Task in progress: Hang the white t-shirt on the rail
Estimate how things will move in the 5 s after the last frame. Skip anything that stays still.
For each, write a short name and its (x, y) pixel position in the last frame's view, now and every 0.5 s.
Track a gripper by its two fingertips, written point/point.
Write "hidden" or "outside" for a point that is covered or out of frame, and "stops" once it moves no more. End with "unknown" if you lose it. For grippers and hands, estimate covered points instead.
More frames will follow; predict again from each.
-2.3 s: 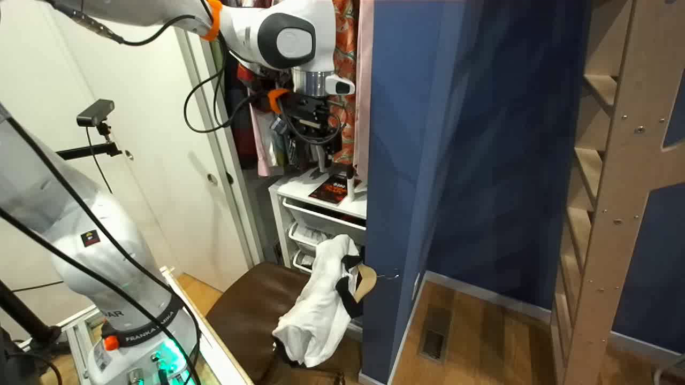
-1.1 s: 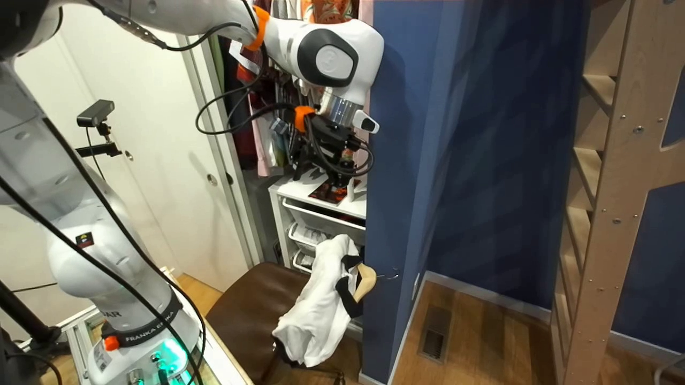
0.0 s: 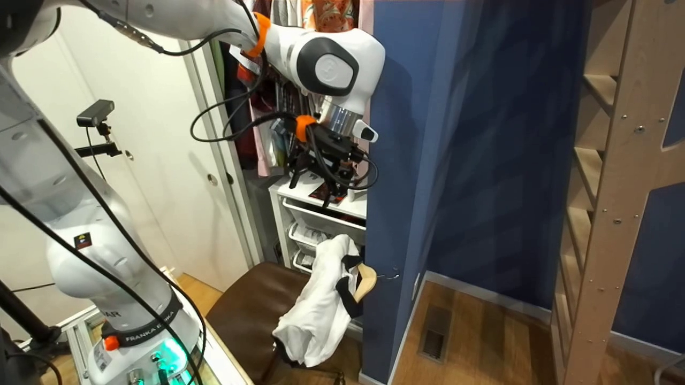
gripper: (325, 207)/(294, 190) (320, 237)/(285, 219) (316, 271)/(280, 253) (313, 287)/(279, 267) (310, 289)/(279, 268) (320, 311)/(292, 290) (325, 319)/(299, 300) (332, 317)/(306, 302) (336, 323)/(310, 313) (345, 321)/(319, 313) (346, 321)/(321, 313)

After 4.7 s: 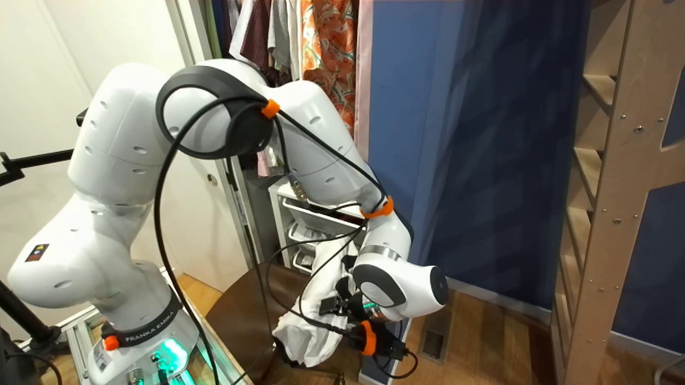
gripper: (346, 321)/(321, 314) (346, 321)/(320, 313) (348, 325)/(323, 318) (351, 324)/(326, 318) (350, 327)/(326, 322) (349, 328)/(326, 322) (344, 328)/(330, 324) (339, 326)/(334, 326) (344, 324)/(340, 324) (347, 310)/(342, 310) (338, 298)/(333, 299)

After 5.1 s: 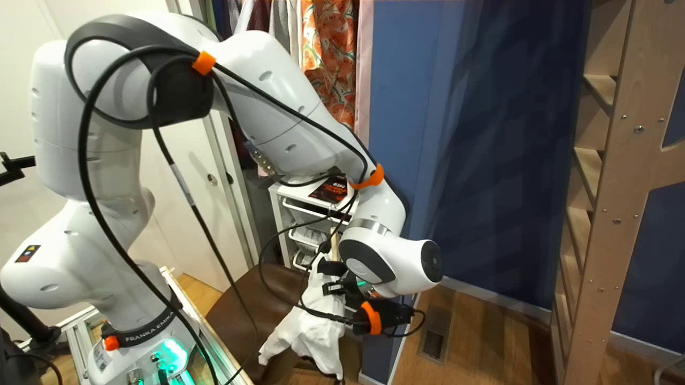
white t-shirt with wooden hanger: (316, 309) (308, 308) (305, 301) (302, 289) (302, 284) (301, 277) (305, 244) (313, 215) (319, 202) (326, 185) (338, 162)
gripper: (334, 292)/(330, 293) (322, 280)/(317, 281) (309, 258)/(304, 259) (303, 235)/(298, 235) (300, 222)/(294, 222) (297, 215)/(291, 215) (304, 173)/(299, 173) (308, 153)/(303, 153) (311, 151)/(305, 151) (327, 113)/(321, 114) (338, 81)/(332, 83)

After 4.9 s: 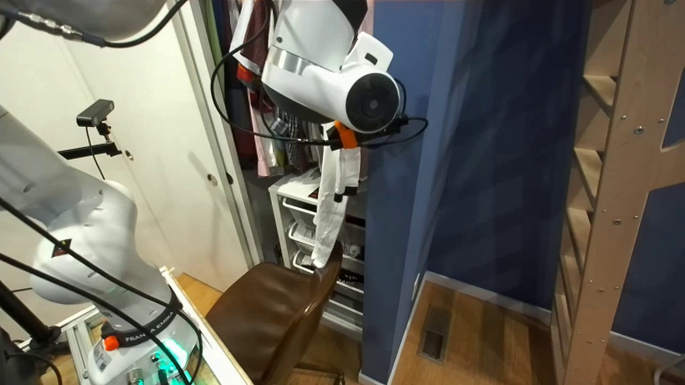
white t-shirt with wooden hanger: (338, 165) (338, 148) (340, 133) (339, 126) (337, 120) (338, 111) (337, 99) (335, 88) (332, 84) (328, 82) (325, 72)
gripper: (338, 85)/(332, 86) (336, 63)/(330, 65) (335, 45)/(329, 48) (333, 41)/(328, 44) (333, 32)/(327, 35) (338, 20)/(332, 24) outside outside outside outside outside

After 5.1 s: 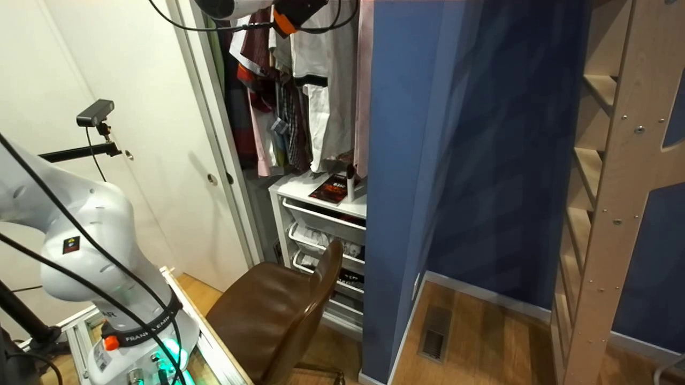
white t-shirt with wooden hanger: (324, 71) (327, 70) (327, 70) (329, 70) (335, 66) (342, 63) (350, 60) (353, 58) stops

